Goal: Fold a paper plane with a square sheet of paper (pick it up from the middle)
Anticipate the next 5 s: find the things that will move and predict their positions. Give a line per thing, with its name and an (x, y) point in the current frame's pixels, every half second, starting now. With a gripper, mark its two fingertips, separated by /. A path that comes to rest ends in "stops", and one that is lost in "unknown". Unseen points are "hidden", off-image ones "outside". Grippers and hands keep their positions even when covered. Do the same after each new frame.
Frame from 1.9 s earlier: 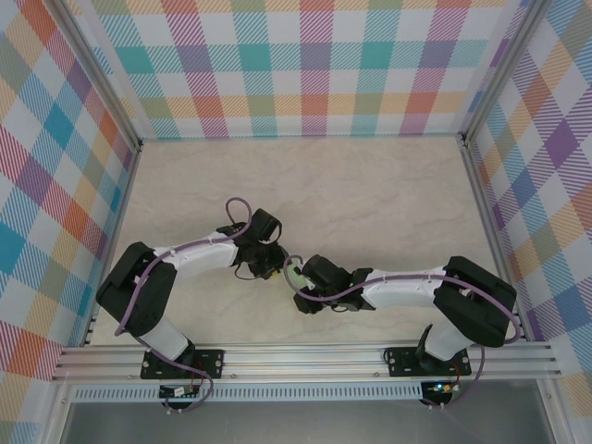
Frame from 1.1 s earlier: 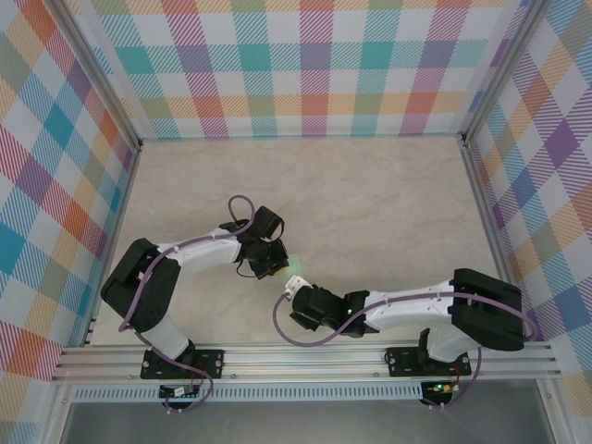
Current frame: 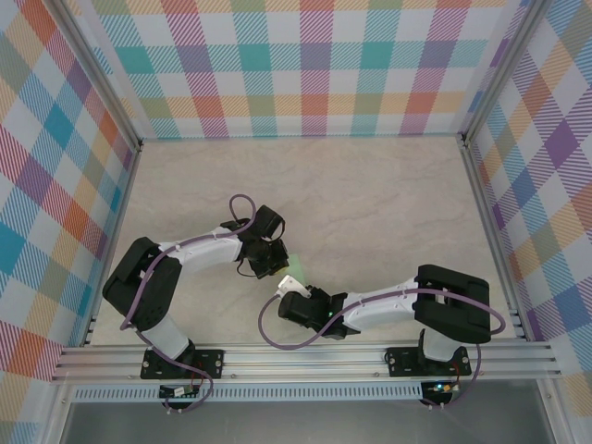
robot's left gripper: (283, 268)/(284, 267) (283, 268)/(283, 267) (283, 267)/(284, 267) (275, 265)/(286, 258) (268, 260)/(282, 252) (268, 272)/(284, 263) (270, 277)/(282, 270) (277, 275)/(277, 274) stops
robot's right gripper: (299, 299)/(302, 295) (298, 298)/(302, 294) (299, 295)/(299, 295) (299, 297)/(299, 297) (296, 300)/(296, 300) (297, 301)/(298, 301) (296, 305)/(297, 303) (294, 307)/(298, 303) (299, 312)/(303, 308) (301, 314)/(305, 311) (304, 317)/(305, 316)

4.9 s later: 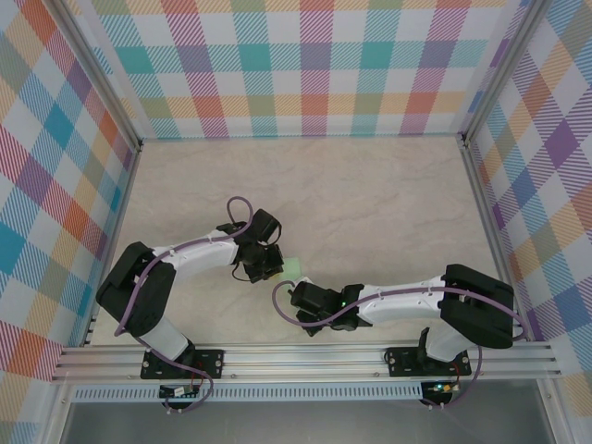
robot's left gripper: (277, 273)/(277, 273) (277, 273)/(277, 273) (277, 273)/(277, 273) (277, 273)/(277, 273) (277, 273)/(277, 273) (264, 264)/(279, 257) (264, 272)/(278, 264) (268, 271)/(281, 263) (274, 269)/(285, 262) (281, 267)/(291, 261) (286, 267)/(296, 260)
robot's right gripper: (303, 317)/(305, 315) (304, 317)/(304, 317) (291, 312)/(299, 305) (288, 310)/(296, 303) (297, 303)/(298, 303) (298, 307)/(298, 307) (297, 297)/(298, 297) (297, 297)/(297, 297) (298, 299)/(298, 299) (297, 295)/(297, 295) (297, 292)/(298, 292)

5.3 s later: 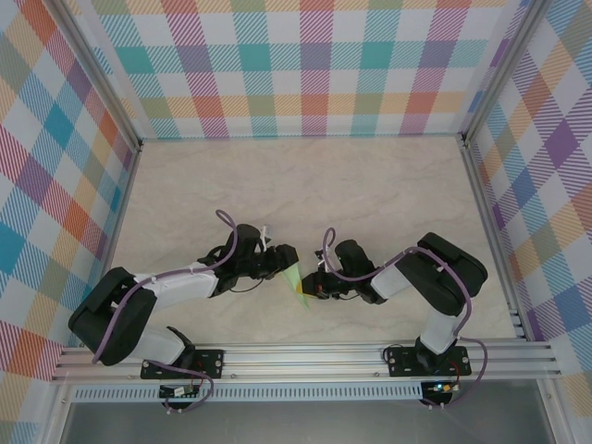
robot's right gripper: (298, 290)/(298, 290) (299, 291)/(299, 291) (299, 290)/(299, 291) (300, 290)/(301, 291) (301, 290)/(302, 291) (305, 291)/(306, 291) (306, 293)/(307, 294) (307, 296)/(308, 297) (309, 300)/(313, 301) stops

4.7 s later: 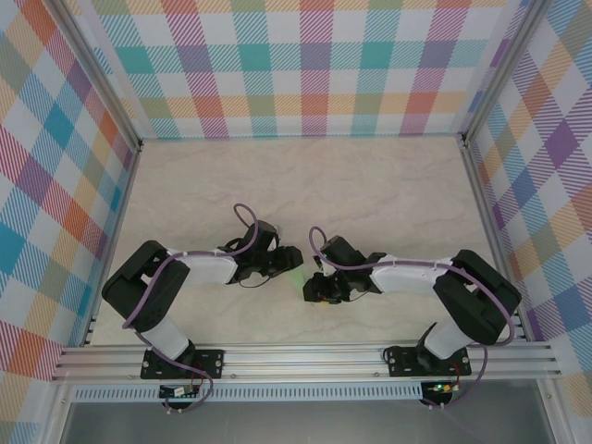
robot's right gripper: (305, 299)/(313, 300) (309, 301)/(313, 302) (312, 302)/(313, 302) (311, 294)/(313, 294) (299, 293)/(299, 293) (303, 297)/(304, 298) (308, 305)/(309, 305) (311, 308)/(312, 308) (306, 293)/(307, 293) (301, 290)/(301, 291) (301, 291)/(301, 291)

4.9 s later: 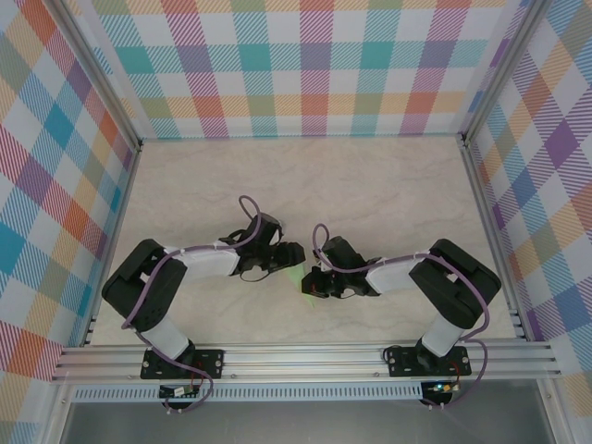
robot's left gripper: (289, 262)/(303, 257) (288, 266)/(297, 262) (292, 269)/(301, 265) (282, 259)/(292, 255) (269, 247)/(279, 241) (278, 234)/(286, 230) (287, 263)/(293, 259) stops
robot's right gripper: (301, 291)/(301, 291) (301, 291)/(301, 291) (301, 291)/(301, 291) (301, 292)/(302, 292) (301, 292)/(301, 292) (301, 292)/(301, 292) (303, 293)/(303, 293) (288, 276)/(288, 276) (292, 284)/(293, 284) (302, 297)/(303, 297) (310, 308)/(312, 309)

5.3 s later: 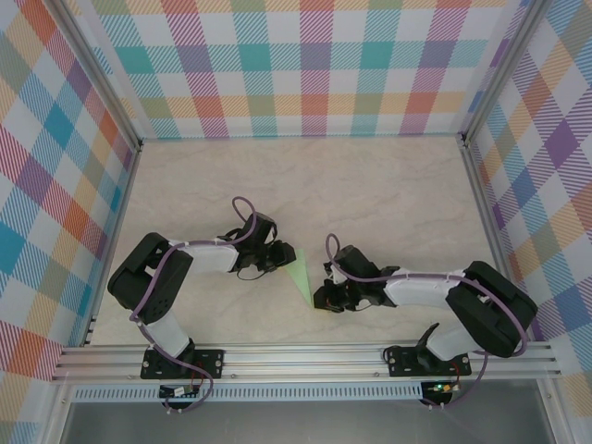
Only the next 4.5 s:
robot's left gripper: (288, 262)/(294, 259) (288, 262)/(294, 259) (288, 262)/(294, 259) (285, 261)/(296, 257) (269, 253)/(293, 249) (282, 264)/(304, 263) (268, 269)/(278, 268) (267, 265)/(289, 260) (278, 268)/(287, 266) (268, 276)/(268, 276)
robot's right gripper: (313, 307)/(315, 307) (299, 295)/(301, 295) (304, 300)/(306, 301) (311, 289)/(316, 291) (329, 286)/(340, 290) (334, 289)/(346, 293) (320, 285)/(332, 289) (313, 281)/(325, 283) (313, 282)/(325, 285) (301, 278)/(313, 279)

